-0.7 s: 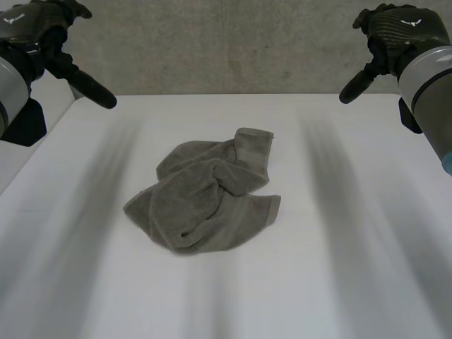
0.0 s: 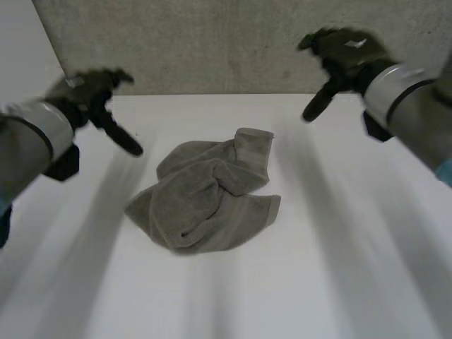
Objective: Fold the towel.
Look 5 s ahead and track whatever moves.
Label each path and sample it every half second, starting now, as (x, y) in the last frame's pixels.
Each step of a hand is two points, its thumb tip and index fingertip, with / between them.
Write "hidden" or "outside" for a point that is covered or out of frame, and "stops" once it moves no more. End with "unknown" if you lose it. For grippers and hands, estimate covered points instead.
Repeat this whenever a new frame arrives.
gray towel: (206, 192) (205, 193) (215, 118) (228, 46) (224, 160) (229, 160) (234, 160) (237, 174) (237, 194) (237, 186) (236, 180)
left hand: (139, 152)/(131, 81) (142, 183)/(140, 149) outside outside (125, 163)/(124, 145) (113, 155)/(112, 138) (102, 147)/(101, 131) (80, 136)/(77, 122) (103, 171)/(104, 159) (104, 170)/(104, 159) (102, 165)/(100, 151)
right hand: (307, 118)/(299, 48) (261, 152)/(253, 118) outside outside (281, 188)/(264, 170) (310, 171)/(296, 153) (339, 154)/(328, 137) (383, 140)/(369, 124) (360, 166)/(343, 149) (348, 154)/(334, 137) (342, 149)/(330, 128)

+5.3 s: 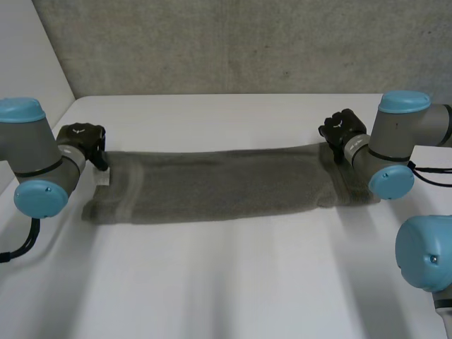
gray towel: (234, 184) (234, 186) (237, 186) (255, 187) (281, 188) (262, 191) (257, 193) (239, 193) stops
left hand: (105, 168)/(103, 150) (99, 172)/(93, 116) (99, 190)/(93, 130) (101, 190)/(95, 131) (101, 189)/(95, 128) (120, 189)/(116, 127) (130, 187)/(128, 123) (157, 187)/(157, 123) (209, 209)/(212, 149) (204, 205)/(205, 139) (166, 129)/(154, 42)
right hand: (338, 161)/(323, 135) (345, 134)/(335, 85) (364, 205)/(349, 169) (364, 184)/(352, 164) (302, 142)/(287, 119) (314, 203)/(293, 161) (288, 224)/(273, 206) (226, 214)/(210, 191) (266, 205)/(247, 149) (285, 191)/(273, 132) (352, 104)/(362, 23)

